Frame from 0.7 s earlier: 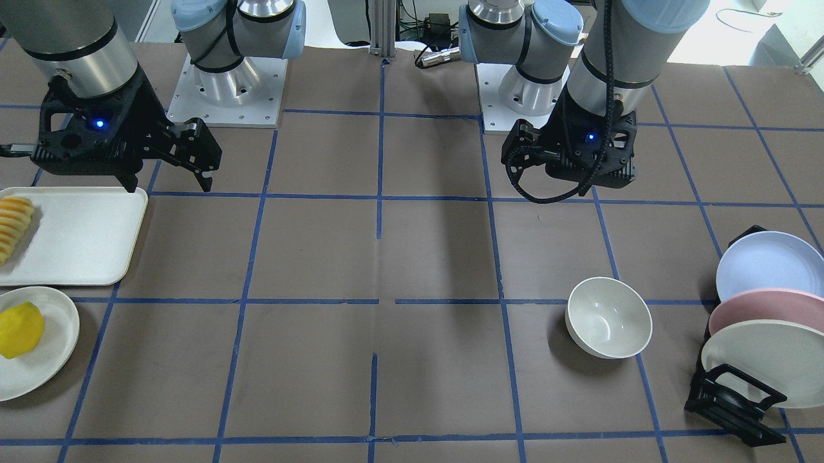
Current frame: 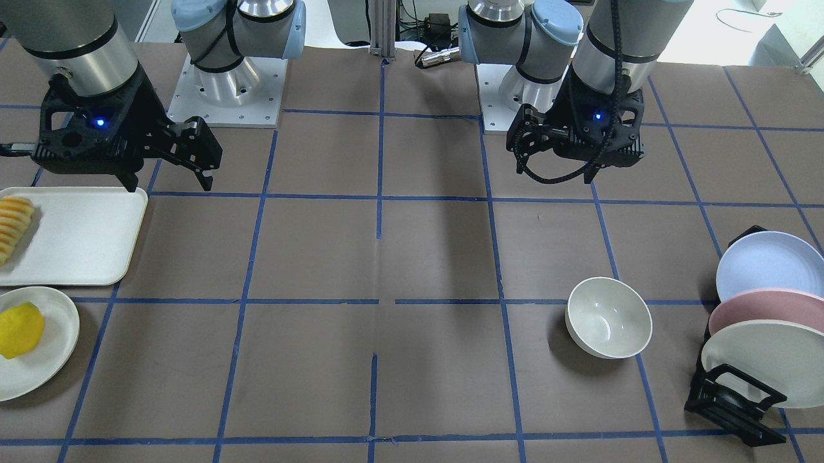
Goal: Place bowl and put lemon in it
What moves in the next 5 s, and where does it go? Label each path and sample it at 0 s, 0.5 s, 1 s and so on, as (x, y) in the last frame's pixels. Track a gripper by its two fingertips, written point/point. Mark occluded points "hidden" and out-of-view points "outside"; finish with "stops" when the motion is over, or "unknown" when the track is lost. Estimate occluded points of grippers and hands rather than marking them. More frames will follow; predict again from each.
white bowl: (609, 318) (609, 318) (609, 318) (609, 318) (609, 318) (609, 318) (609, 318) (609, 318) (561, 312) (494, 305) (426, 297)
yellow lemon: (18, 329) (18, 329) (18, 329) (18, 329) (18, 329) (18, 329) (18, 329) (12, 329) (12, 295) (14, 246) (15, 197)
robot's left gripper: (582, 180)/(522, 171) (584, 183)/(523, 174) (583, 186)/(522, 178) (583, 186)/(523, 178) (637, 224)/(579, 223) (689, 276)/(641, 282) (680, 300)/(638, 308) (647, 311)/(625, 317) (628, 315)/(628, 315) (576, 312)/(576, 312) (466, 300)/(466, 300)
robot's right gripper: (206, 187)/(135, 187) (206, 185)/(135, 186) (152, 200)/(80, 202) outside outside (1, 304)/outside (28, 325)/outside (25, 328)/outside outside outside (32, 188)/outside

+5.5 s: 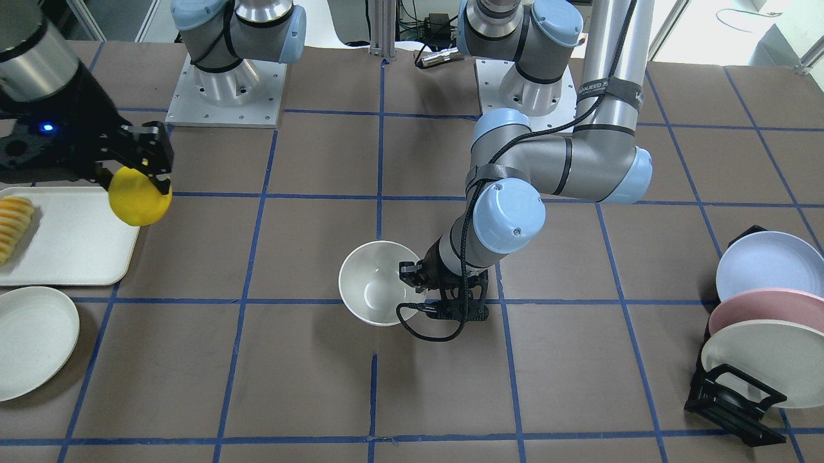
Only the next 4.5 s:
yellow lemon: (138, 195) (216, 225) (294, 254) (349, 278) (377, 294) stops
robot's left gripper: (420, 289)/(420, 289) (417, 293)/(416, 293) (470, 301)/(428, 303) (574, 285)/(519, 286) (608, 234)/(548, 235) (610, 188)/(548, 188) (607, 176)/(547, 177) stops
robot's right gripper: (166, 191)/(123, 194) (254, 205)/(215, 206) (320, 243)/(283, 242) (366, 273)/(331, 274) (399, 296)/(368, 298) (394, 296)/(365, 298) (399, 291)/(355, 294) (374, 236)/(316, 238) (264, 175)/(197, 169) (238, 153)/(170, 152)

